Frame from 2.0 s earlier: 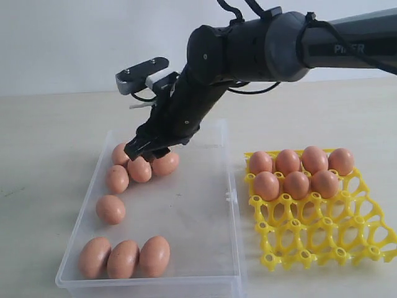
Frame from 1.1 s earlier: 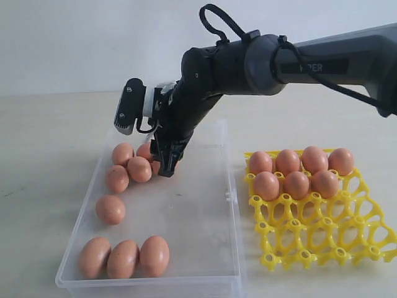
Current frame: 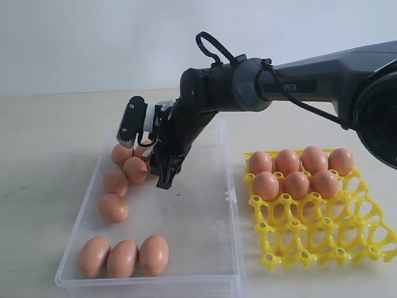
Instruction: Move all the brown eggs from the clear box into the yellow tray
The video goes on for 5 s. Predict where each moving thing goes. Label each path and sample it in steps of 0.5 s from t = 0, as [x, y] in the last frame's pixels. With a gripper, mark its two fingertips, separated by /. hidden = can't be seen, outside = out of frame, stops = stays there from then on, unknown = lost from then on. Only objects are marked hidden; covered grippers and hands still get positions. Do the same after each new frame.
brown egg: [158, 168] [153, 184] [161, 178] [172, 184] [175, 203] [170, 206] [152, 222] [146, 217] [142, 214] stops
robot's right gripper: [157, 179]/[162, 156] [163, 208]/[171, 182] [153, 188]/[167, 164] [148, 183]/[164, 160] [152, 195]/[168, 173] [139, 164]/[167, 153] [136, 173]/[166, 164] [133, 219]/[156, 195] [131, 214]/[148, 186] [104, 201]/[117, 171] [101, 219]/[111, 188]

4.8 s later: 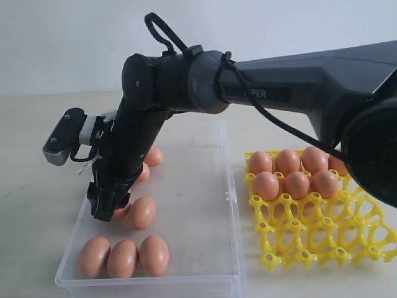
brown egg: [142, 213] [142, 213] [142, 213] [136, 182] [126, 130] [120, 99] hidden [301, 135] hidden hidden hidden
brown egg: [115, 206] hidden hidden hidden hidden [118, 207] [113, 213] [105, 219] stops
robot's right gripper: [99, 212]/[110, 182] [102, 224]/[113, 193] [102, 223]/[112, 197] [101, 220]/[112, 196] [92, 153]/[109, 131] [86, 71]/[110, 53] [185, 85]/[213, 74] [279, 136]/[310, 133] [313, 140]/[345, 139] [341, 154]/[372, 156] [339, 160]/[369, 162]

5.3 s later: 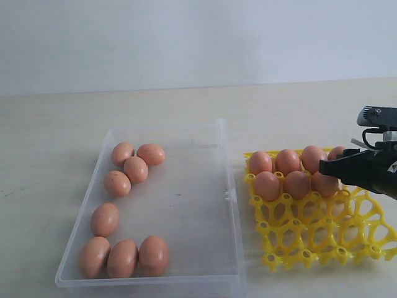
robot's right gripper: [339, 161]/[368, 162] [337, 161]/[367, 162] [335, 160]/[369, 162] [335, 160]/[369, 163] [330, 106]/[361, 109] [227, 117]/[228, 117] [131, 175]/[139, 169] [105, 166]/[129, 150] [102, 172]/[125, 156] [96, 177]/[119, 160] [103, 182]/[124, 163]

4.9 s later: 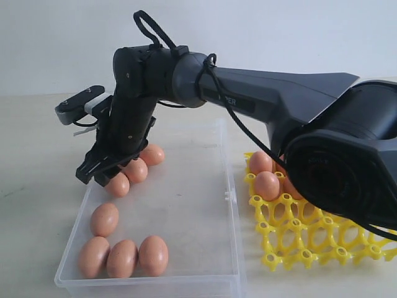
brown egg: [117, 184] [117, 184] [117, 184] [118, 184] [118, 184] [116, 182] [112, 167] hidden hidden hidden hidden
brown egg: [135, 169] [135, 169] [139, 168] [144, 167] [148, 166] [142, 166] [139, 169] [130, 178] [120, 190] [115, 196] [115, 196]
robot's right gripper: [101, 182]/[123, 163] [100, 176]/[121, 158] [100, 181]/[120, 162] [103, 189]/[124, 170] [104, 194]/[125, 176] [101, 188]/[121, 173] [103, 171]/[125, 156] [170, 134]/[197, 126] [239, 168]/[267, 168] [259, 193]/[288, 195] [262, 191]/[291, 193]

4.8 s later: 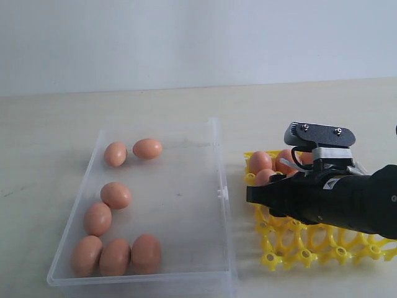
robot's right gripper: [261, 195]/[290, 196] [262, 174]/[291, 175] [260, 183]/[289, 184] [260, 194]/[289, 195] [254, 197]/[283, 199] [254, 195]/[283, 197] [253, 190]/[285, 191] [249, 150]/[280, 150] [171, 135]/[178, 132] [95, 174]/[118, 155] [99, 183]/[119, 164]

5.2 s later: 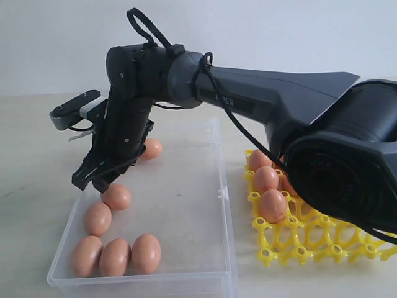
brown egg: [115, 196] [116, 197] [117, 199] [115, 195] [154, 177] [261, 147] hidden hidden hidden hidden hidden
brown egg: [148, 148] [148, 148] [148, 148] [147, 149] [147, 151] [145, 155] stops
robot's right gripper: [100, 187]/[121, 169] [93, 195]/[115, 177] [100, 208]/[121, 190] [101, 211]/[121, 193] [88, 176]/[109, 159] [197, 141]/[223, 131] [286, 168]/[316, 166] [286, 179]/[316, 179] [285, 179]/[315, 179] [284, 191]/[314, 190] [282, 186]/[311, 186]

